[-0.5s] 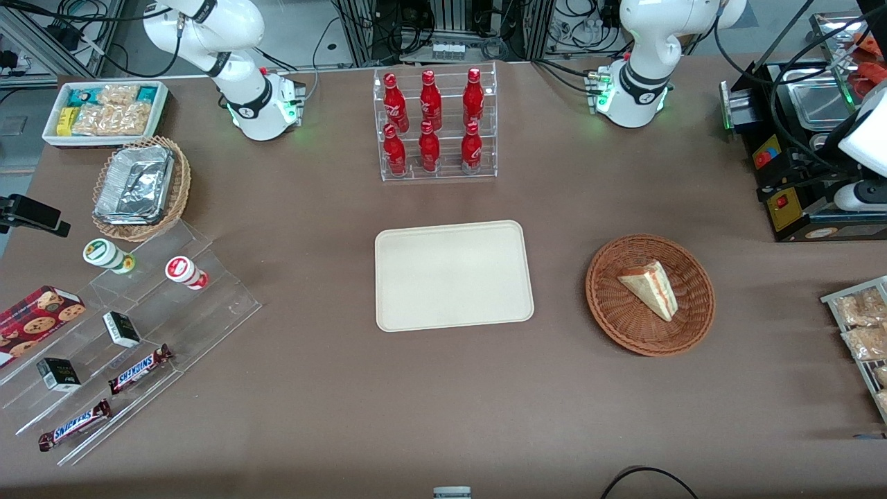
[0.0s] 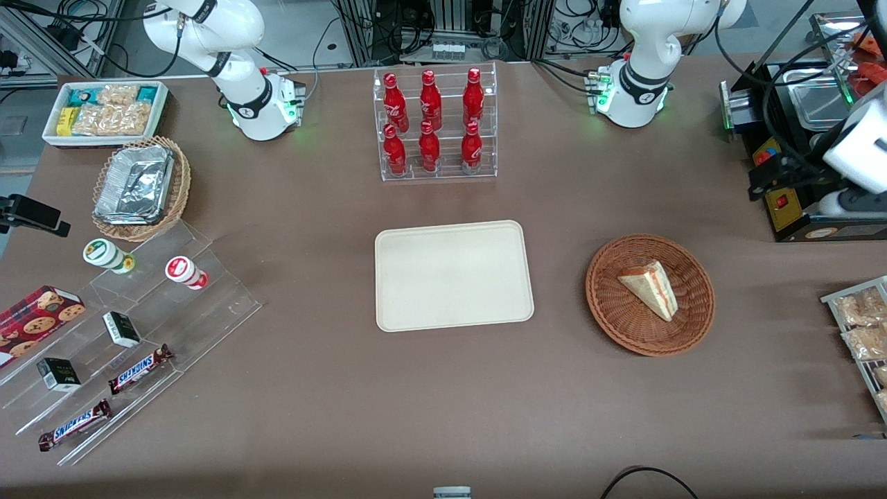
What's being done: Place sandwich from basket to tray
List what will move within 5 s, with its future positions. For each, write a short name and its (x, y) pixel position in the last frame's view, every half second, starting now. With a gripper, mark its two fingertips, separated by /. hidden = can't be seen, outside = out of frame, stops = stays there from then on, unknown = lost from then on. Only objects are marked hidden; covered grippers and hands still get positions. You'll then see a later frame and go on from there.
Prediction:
triangular sandwich: (651, 288) (651, 288) (651, 288) (651, 288) (652, 289) (649, 275) (559, 266) (474, 271) (457, 273) stops
gripper: (753, 196)/(814, 195) (682, 253)/(728, 245) (663, 268)/(695, 248) (646, 284)/(675, 263) (645, 282)/(660, 271) (660, 260)/(667, 256) (544, 239)/(552, 238) (465, 248)/(471, 248) (453, 257)/(459, 257) (438, 256)/(462, 253) (481, 247)/(524, 231)

